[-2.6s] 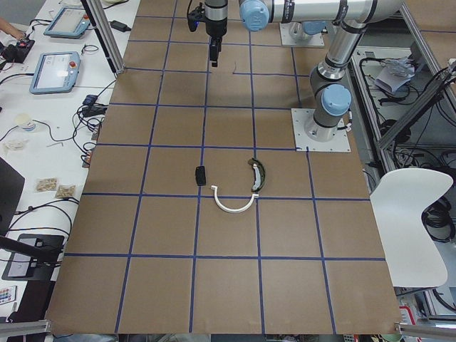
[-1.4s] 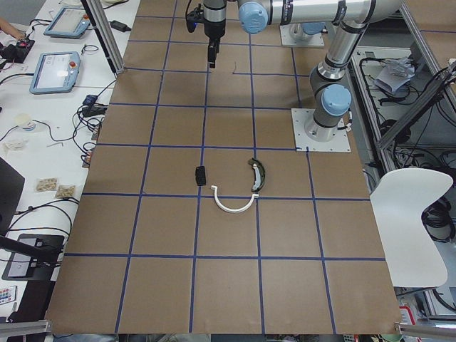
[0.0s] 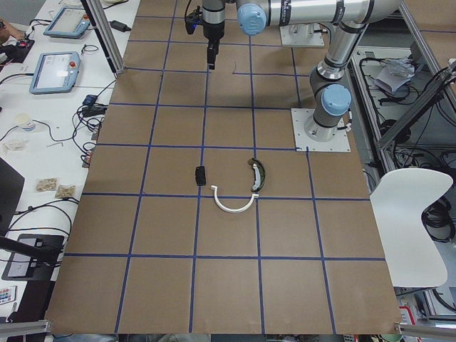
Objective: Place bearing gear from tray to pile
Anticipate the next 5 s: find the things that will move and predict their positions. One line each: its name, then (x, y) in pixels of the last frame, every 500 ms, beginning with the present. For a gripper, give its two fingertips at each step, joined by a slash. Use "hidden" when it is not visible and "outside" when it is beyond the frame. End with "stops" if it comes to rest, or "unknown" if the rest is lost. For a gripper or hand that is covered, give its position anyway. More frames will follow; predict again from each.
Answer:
robot's left gripper: (212, 70)/(216, 56) (212, 70)/(216, 56) (212, 70)/(216, 56) (212, 71)/(215, 57) (211, 71)/(215, 57) (211, 71)/(214, 57) (210, 68)/(213, 54) (216, 66)/(217, 52) (222, 66)/(221, 52) (224, 67)/(223, 53) (225, 67)/(224, 53)
robot's right gripper: outside outside outside outside outside outside outside outside outside (213, 40)/(213, 38) (213, 59)/(212, 56)

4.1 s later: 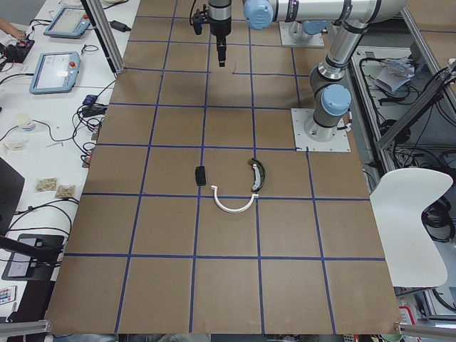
robot's left gripper: (222, 67)/(221, 53) (225, 67)/(224, 53) (226, 67)/(225, 53) (225, 71)/(224, 56) (213, 73)/(214, 60) (207, 75)/(210, 63) (209, 80)/(212, 69) (210, 83)/(214, 72) (211, 84)/(214, 75) (212, 85)/(215, 76) (213, 84)/(214, 80)
robot's right gripper: (220, 7)/(219, 6) (212, 48)/(212, 47) (212, 59)/(211, 54) (209, 40)/(206, 31) outside outside outside outside outside outside outside

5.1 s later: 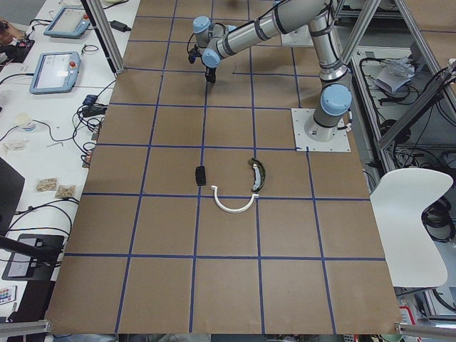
small black bearing gear: (213, 80) (206, 82) (199, 103) (203, 136) (218, 170) (224, 183) stops
robot's left gripper: (213, 84)/(214, 80) (208, 83)/(209, 80) (196, 101)/(197, 98) (203, 143)/(205, 139) (224, 178)/(226, 173) (229, 180)/(230, 175) (226, 181)/(227, 176) (224, 184)/(225, 175) (207, 173)/(211, 154) (200, 151)/(203, 133) (198, 138)/(200, 121)
robot's right gripper: outside outside outside outside outside outside outside outside outside (213, 36)/(213, 33) (215, 56)/(214, 53)

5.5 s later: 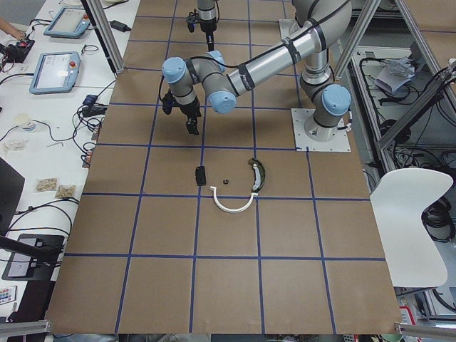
small black bearing gear: hidden hidden hidden (217, 81) (217, 81) (217, 81) (217, 81) (215, 81) (207, 86) (202, 96) (208, 130)
robot's left gripper: (197, 134)/(200, 118) (195, 121)/(199, 106) (197, 99)/(200, 84) (209, 84)/(212, 71) (215, 82)/(218, 70) (214, 86)/(217, 74) (215, 86)/(217, 77) (216, 84)/(217, 81) (213, 83)/(213, 80) (198, 97)/(199, 94) (194, 131)/(196, 127)
robot's right gripper: (213, 55)/(212, 52) (208, 43)/(207, 32) (207, 5)/outside outside stops

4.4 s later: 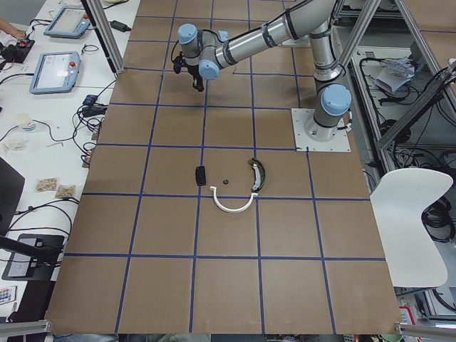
small black bearing gear: (201, 89) (207, 122) (213, 156) (218, 172) stops
robot's left gripper: (201, 92)/(202, 88) (193, 123)/(194, 119) (209, 161)/(210, 156) (219, 175)/(220, 170) (221, 176)/(221, 171) (220, 179)/(222, 166) (219, 180)/(222, 161) (221, 178)/(224, 160) (222, 177)/(224, 161) (219, 176)/(222, 157) (206, 153)/(210, 135)

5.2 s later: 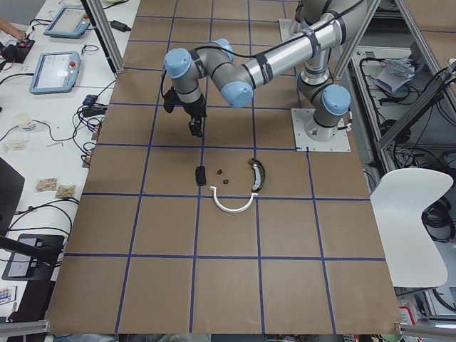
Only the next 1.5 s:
robot's left gripper: (201, 136)/(205, 118) (197, 97)/(201, 82) (206, 69)/(209, 54) (214, 62)/(217, 47)

